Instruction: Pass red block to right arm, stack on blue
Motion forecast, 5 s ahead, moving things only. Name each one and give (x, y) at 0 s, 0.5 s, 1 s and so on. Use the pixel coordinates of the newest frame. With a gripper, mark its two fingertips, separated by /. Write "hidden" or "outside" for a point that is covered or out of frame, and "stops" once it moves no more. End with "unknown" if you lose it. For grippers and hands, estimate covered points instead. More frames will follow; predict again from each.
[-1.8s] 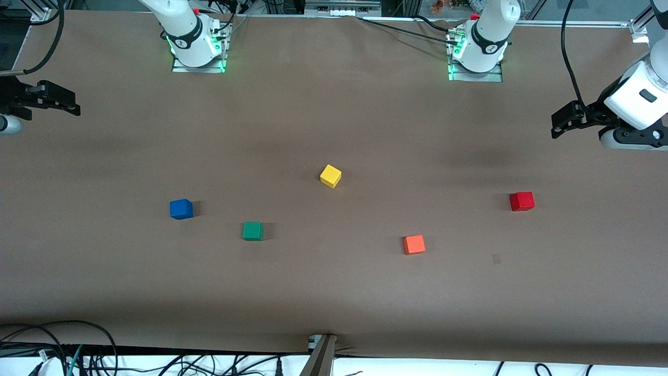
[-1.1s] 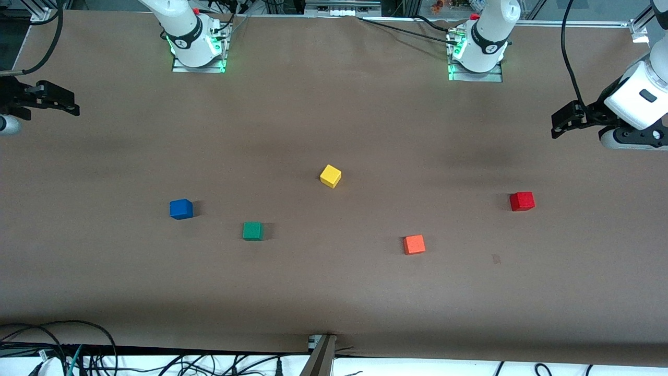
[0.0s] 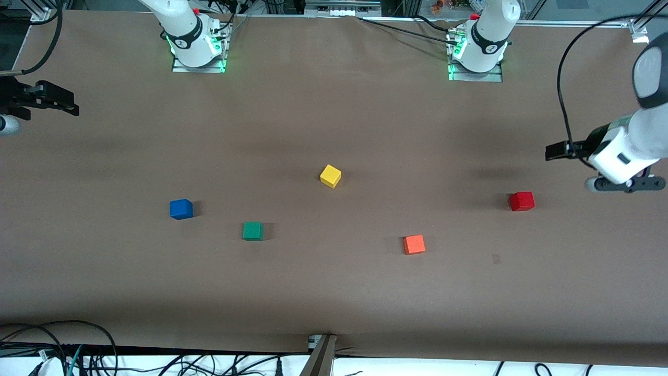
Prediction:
red block: (522, 202) (522, 202) (522, 202) (522, 202) (522, 202) (522, 202) (518, 202) (508, 203) (498, 204) (468, 206) (431, 206)
robot's left gripper: (547, 156)/(585, 156) (548, 194)/(581, 193) (523, 204)/(552, 203) (515, 200)/(544, 200) (510, 202)/(537, 202) (509, 200)/(536, 200) (512, 201)/(528, 201) (510, 203)/(527, 204) (488, 201)/(504, 205) (458, 199)/(470, 209) (422, 197)/(430, 213)
robot's right gripper: (31, 116)/(76, 112) (31, 116)/(75, 112) (31, 116)/(75, 112) (31, 116)/(75, 112) (31, 116)/(75, 112) (31, 116)/(76, 112) (32, 116)/(76, 112) (48, 126)/(90, 121) (55, 129)/(97, 123) (103, 141)/(135, 132) (157, 155)/(177, 145)

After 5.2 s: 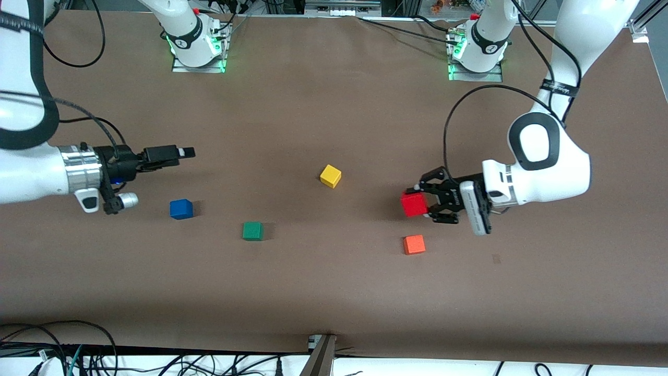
red block: (414, 204) (361, 183) (330, 175) (308, 176) (291, 178) (284, 176) (280, 176) (265, 180) (227, 190) (197, 200) (179, 207)
robot's left gripper: (406, 193)/(412, 211) (353, 170)/(355, 191) (321, 163)/(322, 184) (298, 167)/(300, 188) (285, 169)/(288, 190) (279, 168)/(282, 189) (277, 166)/(282, 193) (288, 170)/(295, 206) (301, 172)/(310, 210) (331, 183)/(338, 222) (392, 180)/(391, 219)
robot's right gripper: (179, 160)/(194, 152) (220, 176)/(225, 173) (254, 187)/(256, 188) (276, 187)/(278, 190) (288, 183)/(291, 185) (290, 180)/(293, 182) (290, 178)/(292, 178) (272, 183)/(276, 182) (232, 193)/(241, 190) (192, 208)/(206, 203) (172, 216)/(189, 210)

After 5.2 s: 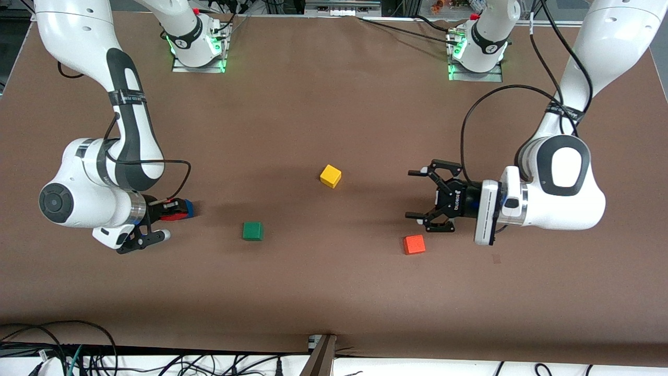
robot's left gripper: (407, 175)/(405, 213) (441, 150)/(436, 188) (465, 128)/(464, 164) (475, 127)/(493, 153) (495, 149)/(527, 160) (499, 152)/(537, 158) (504, 148)/(543, 153) (529, 135)/(573, 139) (556, 157)/(599, 158) (557, 149)/(601, 150) (559, 143)/(602, 143)
robot's right gripper: (168, 216)/(185, 211) (158, 216)/(175, 211) (159, 212)/(177, 209) (163, 213)/(180, 210) (163, 212)/(181, 209) (167, 210)/(185, 207) (167, 210)/(185, 208) (167, 211)/(185, 208) (162, 212)/(187, 208) (152, 212)/(183, 208) (136, 199)/(169, 195)

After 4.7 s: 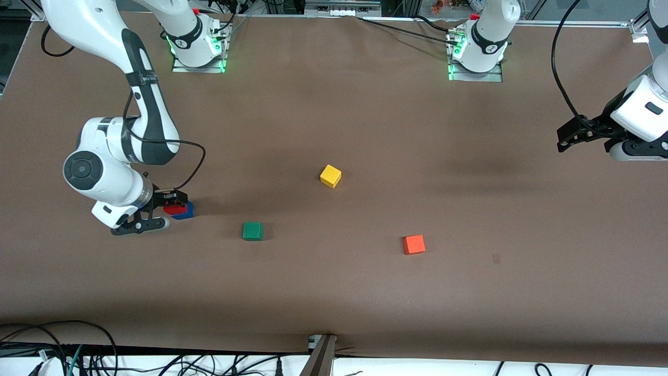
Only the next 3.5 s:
robot's left gripper: (560, 148)/(603, 148) (559, 142)/(602, 142) (559, 135)/(601, 134) (556, 137)/(599, 137) (553, 135)/(596, 136) (548, 135)/(591, 136) stops
robot's right gripper: (150, 210)/(181, 205) (127, 193)/(161, 189) (100, 171)/(137, 167) (72, 150)/(113, 147) (68, 124)/(110, 128) (57, 102)/(100, 106) (43, 97)/(89, 97) (45, 100)/(90, 100)

